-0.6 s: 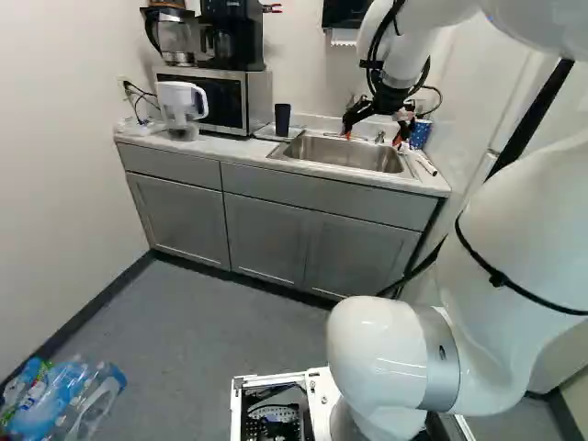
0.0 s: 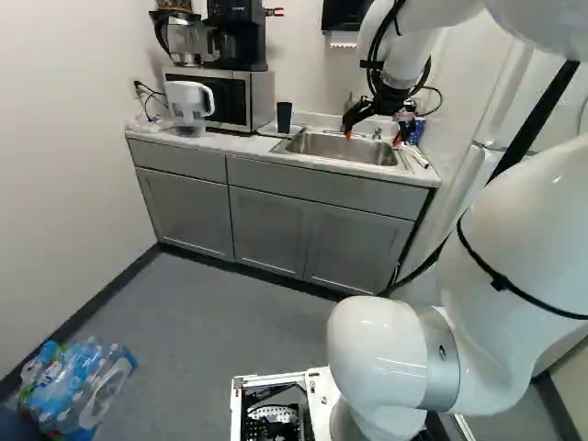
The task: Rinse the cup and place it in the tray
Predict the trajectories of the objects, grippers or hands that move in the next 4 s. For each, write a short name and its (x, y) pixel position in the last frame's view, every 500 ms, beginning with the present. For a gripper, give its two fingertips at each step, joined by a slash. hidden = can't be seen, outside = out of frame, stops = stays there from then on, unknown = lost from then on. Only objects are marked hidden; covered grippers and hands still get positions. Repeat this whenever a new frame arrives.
black gripper with red fingertips: (348, 139)/(394, 145) (346, 141)/(392, 148) (344, 145)/(388, 151) (336, 152)/(380, 159) (327, 161)/(371, 169) (318, 172)/(360, 180) (310, 184)/(352, 193) (304, 194)/(346, 204) (301, 201)/(343, 212)

